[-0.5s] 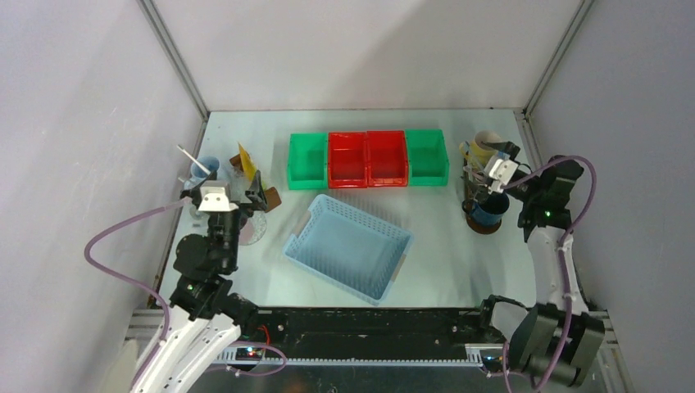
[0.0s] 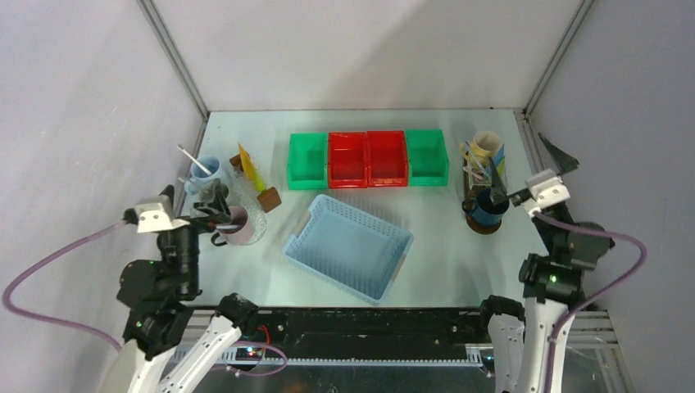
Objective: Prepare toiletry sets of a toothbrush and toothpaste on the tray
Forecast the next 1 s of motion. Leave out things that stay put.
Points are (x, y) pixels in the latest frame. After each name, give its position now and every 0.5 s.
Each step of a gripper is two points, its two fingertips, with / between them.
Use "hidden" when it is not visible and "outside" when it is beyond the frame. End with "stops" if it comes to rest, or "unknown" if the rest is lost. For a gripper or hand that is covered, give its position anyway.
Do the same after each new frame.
robot's left gripper: (174, 182)/(217, 177) (130, 226)/(169, 211) (157, 238)/(191, 219)
robot's right gripper: (492, 154)/(537, 132) (524, 183)/(575, 185) (525, 203)/(570, 213)

